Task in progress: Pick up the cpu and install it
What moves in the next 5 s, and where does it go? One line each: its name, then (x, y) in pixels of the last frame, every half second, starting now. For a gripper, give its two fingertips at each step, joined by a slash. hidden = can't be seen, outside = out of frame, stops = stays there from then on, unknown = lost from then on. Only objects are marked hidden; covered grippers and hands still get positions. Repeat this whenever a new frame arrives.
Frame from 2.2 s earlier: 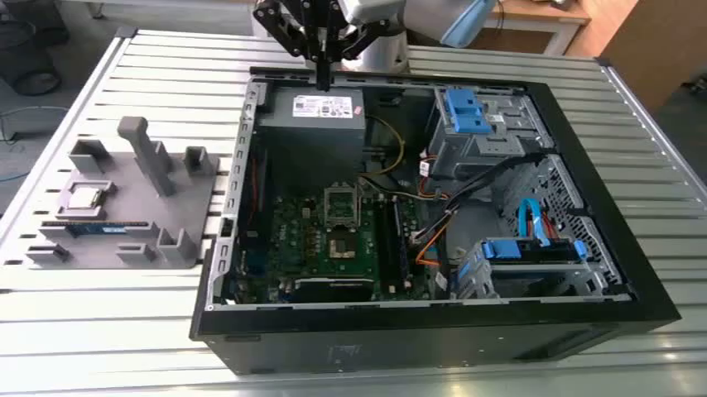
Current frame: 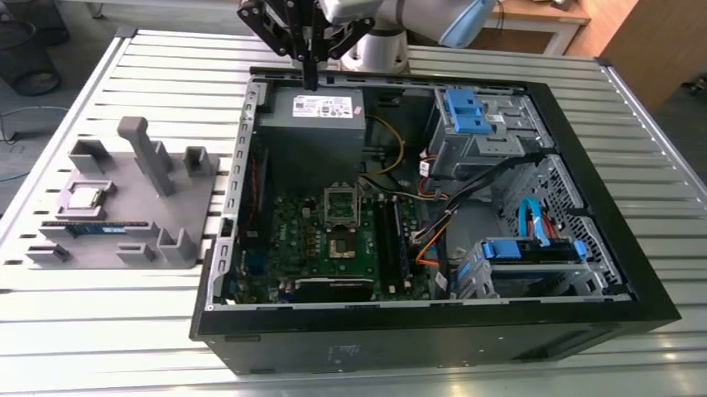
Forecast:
gripper: (313, 91)/(312, 91) (309, 91)/(309, 91) (305, 91)/(305, 91) (302, 91)/(301, 91) (299, 91)/(299, 91) (297, 90)/(296, 90) (295, 90)/(295, 90) (294, 90)/(294, 90) (292, 90)/(291, 90) (288, 90)/(287, 90) (284, 90)/(284, 90)

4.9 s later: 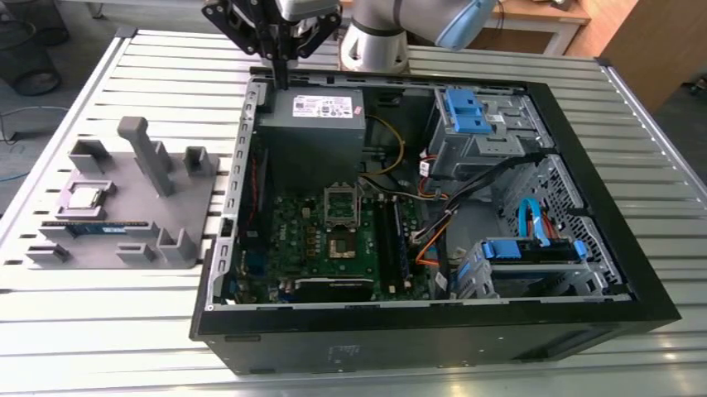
gripper: (285, 90)/(284, 90) (282, 90)/(281, 90) (278, 90)/(278, 90) (274, 90)/(274, 90) (269, 90)/(269, 90) (264, 90)/(264, 90) (259, 90)/(259, 90) (257, 90)/(256, 90) stops

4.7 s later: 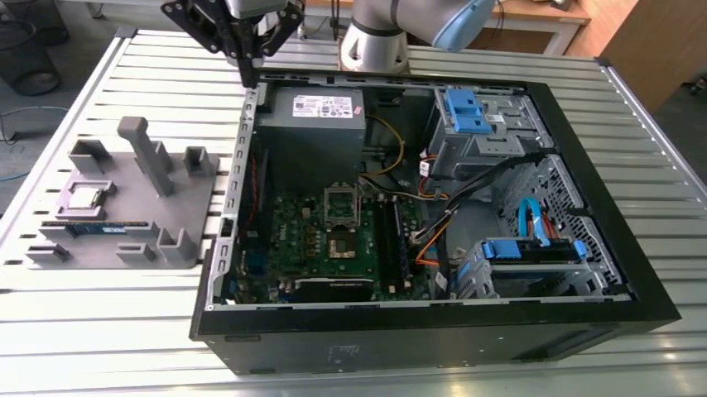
gripper: (253, 90)/(253, 90) (252, 90)/(252, 90) (251, 90)/(250, 90) (250, 90)/(249, 90) (248, 90)/(247, 90) (246, 90)/(245, 90) (240, 90)/(240, 90) (235, 90)/(234, 90) stops

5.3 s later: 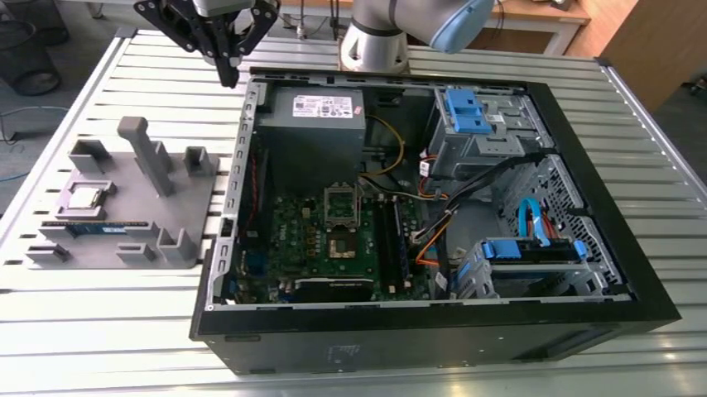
gripper: (232, 90)/(232, 90) (228, 90)/(227, 90) (217, 90)/(217, 90) (207, 90)/(207, 90) (198, 90)/(198, 90) (191, 90)/(191, 90) (185, 90)/(185, 90) (182, 90)/(181, 90) stops

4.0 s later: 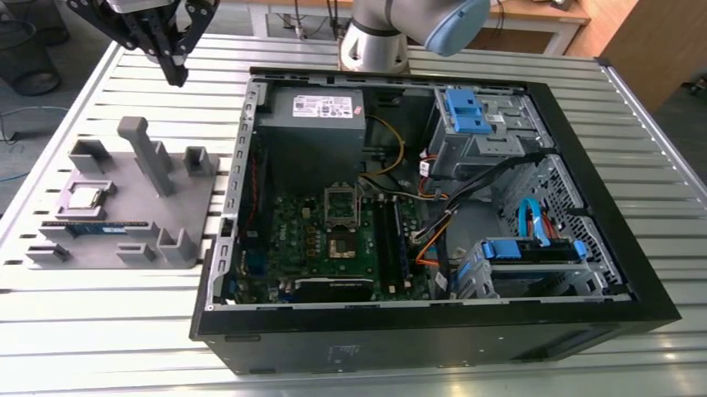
gripper: (181, 90)/(180, 90) (180, 90)/(179, 90) (179, 90)/(178, 90) (178, 90)/(177, 90) (176, 90)/(176, 90) (174, 90)/(174, 90) (173, 90)/(172, 90) (171, 90)/(170, 90) (169, 90)/(168, 90) stops

